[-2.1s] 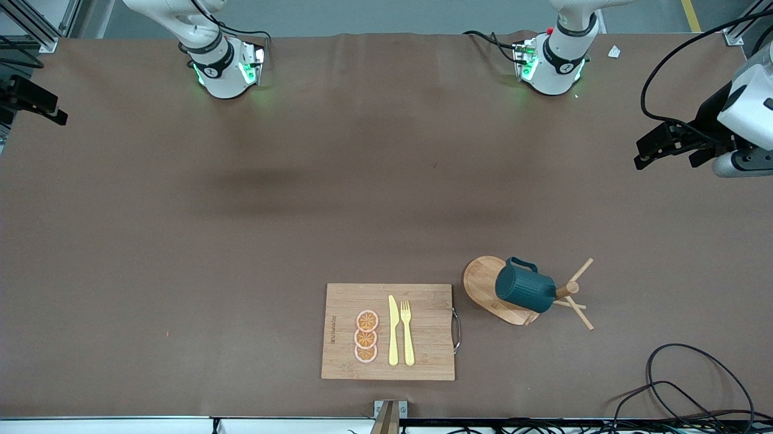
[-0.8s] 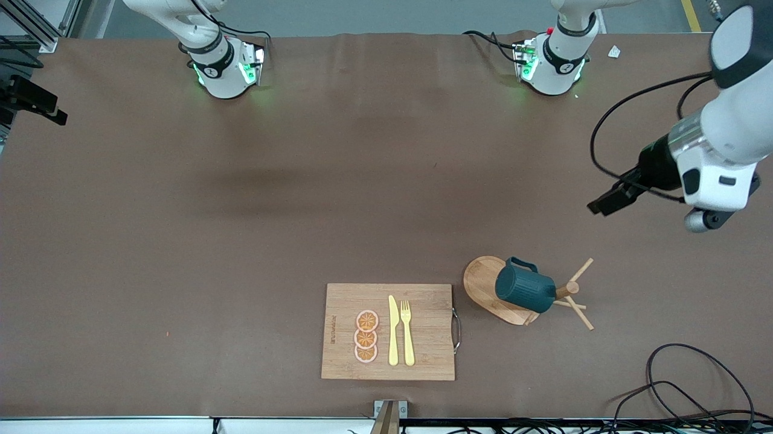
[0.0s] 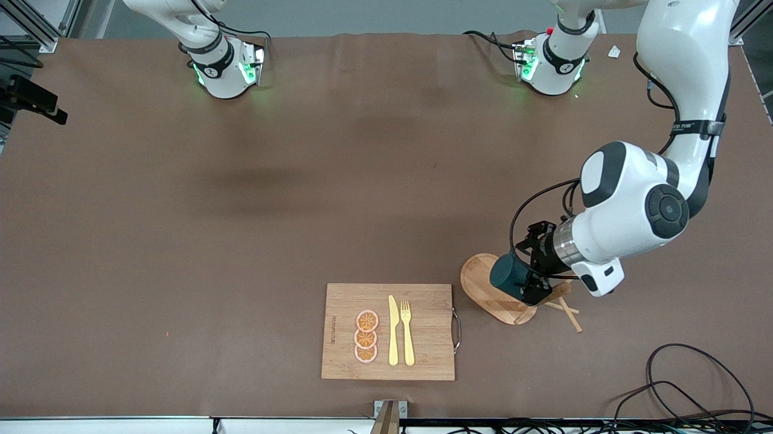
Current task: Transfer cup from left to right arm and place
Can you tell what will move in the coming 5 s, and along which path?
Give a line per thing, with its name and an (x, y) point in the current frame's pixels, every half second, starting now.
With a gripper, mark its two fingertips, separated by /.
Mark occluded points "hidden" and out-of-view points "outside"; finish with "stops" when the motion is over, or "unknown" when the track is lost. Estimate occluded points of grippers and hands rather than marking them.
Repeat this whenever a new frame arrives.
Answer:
dark teal mug: (518, 280) (516, 278) (514, 276) (512, 280) (512, 280) (501, 274) (489, 269) (442, 244) (384, 211) (359, 194) (359, 190)
robot's left gripper: (516, 288)/(520, 249) (520, 294)/(522, 255) (509, 297)/(514, 260) (510, 299)/(516, 263) (510, 302)/(516, 265) (505, 302)/(511, 270) (496, 297)/(501, 263) (429, 257)/(443, 229) (358, 210)/(383, 193) (330, 187)/(360, 180) (337, 188)/(365, 185)

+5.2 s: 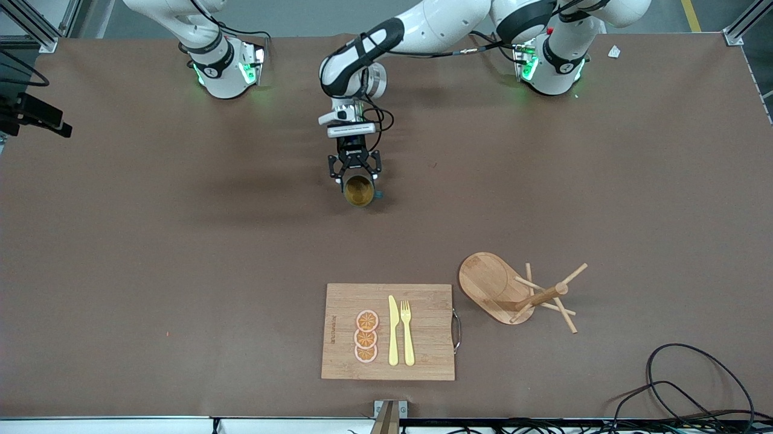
robot's left gripper: (344, 192)/(371, 189) (348, 192)/(374, 189) (352, 185)/(380, 177) (342, 164)/(371, 149) (367, 197)/(402, 181) (431, 247)/(469, 234) (509, 264)/(552, 257) (584, 241)/(631, 238) (602, 188)/(653, 184) (627, 181)/(678, 182) (629, 179)/(682, 179)
robot's right gripper: (19, 131)/(69, 132) (28, 157)/(75, 160) (49, 179)/(94, 182) (77, 181)/(119, 192) (151, 184)/(185, 202) (244, 168)/(274, 190) (310, 158)/(334, 180) (336, 156)/(352, 181) (348, 161)/(362, 183) (357, 169)/(362, 174) (350, 179)/(351, 179)

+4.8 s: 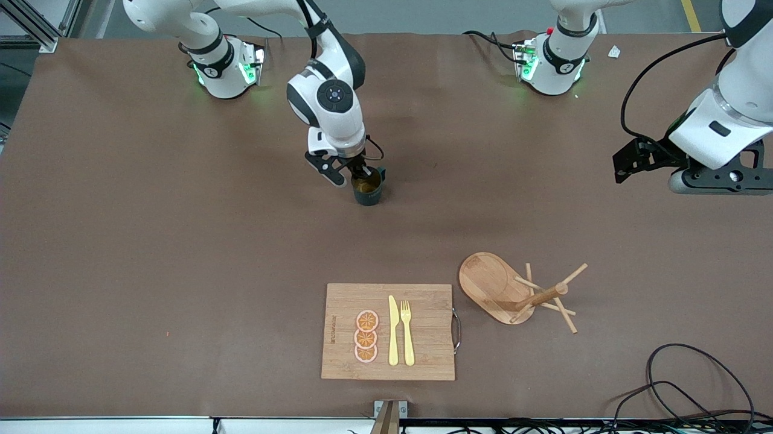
dark teal mug: (368, 186) (349, 193) (295, 205) (240, 213) (197, 219) (186, 222) (175, 225) stops
robot's left gripper: (619, 180)/(671, 181) (638, 178)/(691, 177) (647, 178)/(699, 175) (643, 180)/(695, 178) (647, 181)/(699, 179) stops
robot's right gripper: (356, 175)/(357, 176) (335, 190)/(337, 190) (281, 209)/(282, 208) (222, 227)/(223, 226) (183, 231)/(183, 230) (158, 237)/(158, 235) (165, 236)/(165, 235) (166, 236)/(167, 235) (170, 241)/(173, 229) (156, 238)/(170, 207) (119, 219)/(151, 195)

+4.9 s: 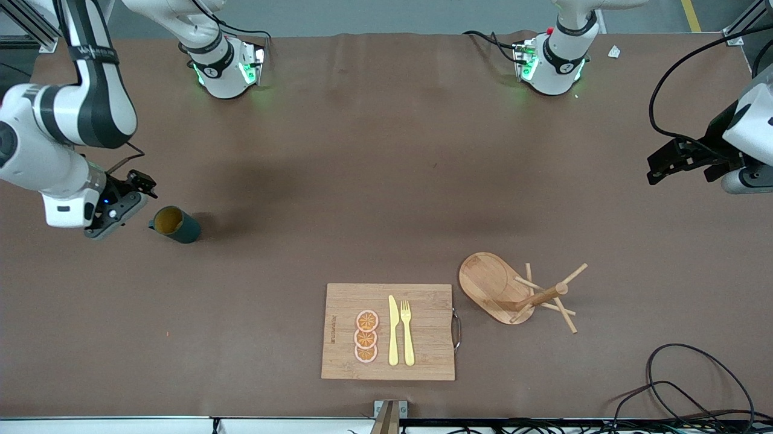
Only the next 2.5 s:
robot's right gripper: (121, 221)/(152, 196) (95, 199)/(137, 186) (58, 185)/(104, 186) (17, 171)/(65, 176) (14, 175)/(63, 179) (22, 169)/(70, 174)

